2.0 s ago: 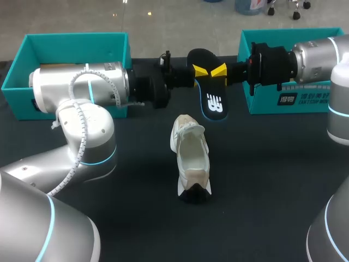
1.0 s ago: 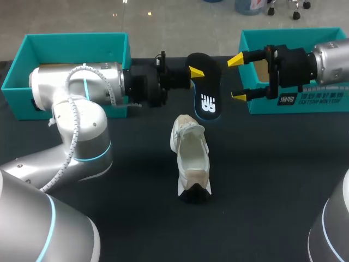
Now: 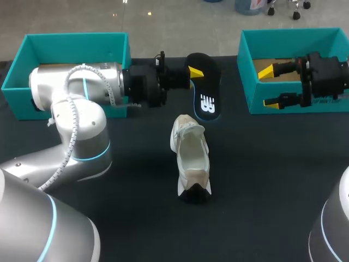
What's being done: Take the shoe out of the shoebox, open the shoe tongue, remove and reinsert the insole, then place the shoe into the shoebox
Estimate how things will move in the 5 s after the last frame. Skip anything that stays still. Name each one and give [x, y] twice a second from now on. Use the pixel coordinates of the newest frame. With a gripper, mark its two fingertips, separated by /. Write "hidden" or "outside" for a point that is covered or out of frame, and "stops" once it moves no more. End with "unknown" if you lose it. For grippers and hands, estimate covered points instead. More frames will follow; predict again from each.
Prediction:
black insole with blue underside: [204, 86] [204, 86] [204, 86] [204, 86] [204, 86] [204, 86] [205, 93] [199, 94] [203, 101] [204, 120] [197, 136]
left gripper: [204, 75]/[202, 80] [204, 75]/[202, 80] [204, 75]/[202, 80] [204, 75]/[202, 80] [204, 75]/[202, 80] [204, 75]/[202, 80] [205, 87]/[203, 92] [200, 90]/[198, 95] [203, 99]/[202, 105] [201, 119]/[201, 126] [195, 139]/[195, 145]
right gripper: [258, 76]/[263, 104] [274, 85]/[284, 109] [279, 95]/[293, 116] [297, 107]/[315, 127] [314, 112]/[331, 134] [317, 114]/[334, 136] stops

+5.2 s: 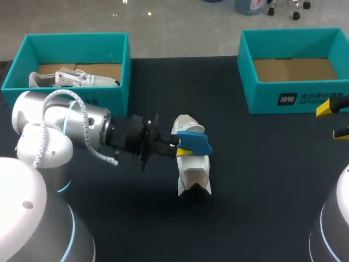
black insole with blue underside: [194, 143] [193, 150] [193, 150] [193, 151] [195, 150] [201, 149] stops
left gripper: [192, 147]/[193, 152] [190, 153]/[190, 159] [190, 153]/[190, 159] [190, 153]/[189, 159] [192, 152]/[192, 158] [198, 151]/[197, 156] stops

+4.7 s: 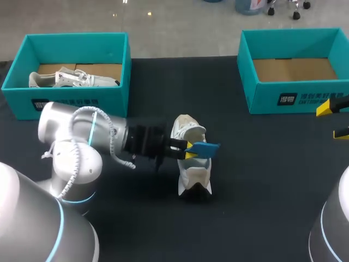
black insole with blue underside: [202, 150] [204, 151] [202, 155] [200, 159] [197, 163] [196, 158] [196, 158] [196, 157] [196, 155] [196, 154] [195, 152]
left gripper: [198, 150]/[198, 155] [200, 150]/[199, 154] [199, 151]/[198, 158] [199, 153]/[196, 162] [199, 154]/[195, 165] [197, 156]/[195, 161] stops

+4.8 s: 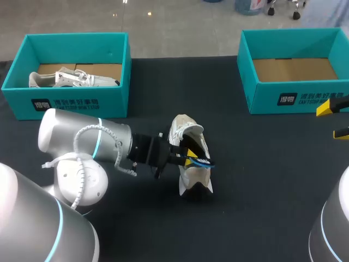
left gripper: [198, 157]/[196, 160] [199, 154]/[196, 163] [200, 151]/[196, 165] [198, 154]/[196, 161] [199, 150]/[195, 164] [199, 152]/[196, 162] [199, 154]/[197, 160] [198, 153]/[194, 164] [195, 157]/[192, 165] [194, 156]/[191, 164] [194, 148]/[189, 164]

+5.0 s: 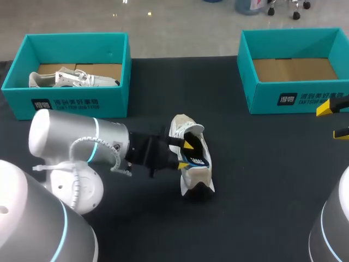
left gripper: [194, 148]/[189, 164] [192, 150]/[188, 160] [190, 151]/[187, 156] [189, 151]/[187, 153] [191, 150]/[188, 151] [192, 152]/[189, 153] [193, 157]/[191, 158] [194, 164]/[191, 164] [197, 162]/[195, 162] [198, 167]/[196, 167] [198, 169]/[196, 169]

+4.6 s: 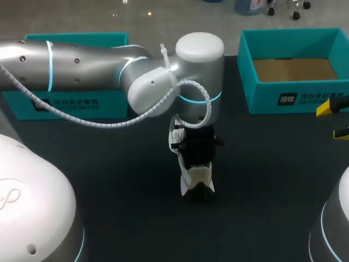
left gripper: [198, 168]/[196, 168] [198, 169]/[196, 169] [197, 170]/[195, 170] [196, 171]/[194, 171] [196, 172]/[194, 172] [196, 171]/[193, 171] [194, 167]/[192, 167] [192, 163]/[190, 163] [192, 163]/[190, 163] [191, 161]/[189, 161] [191, 156]/[189, 156]

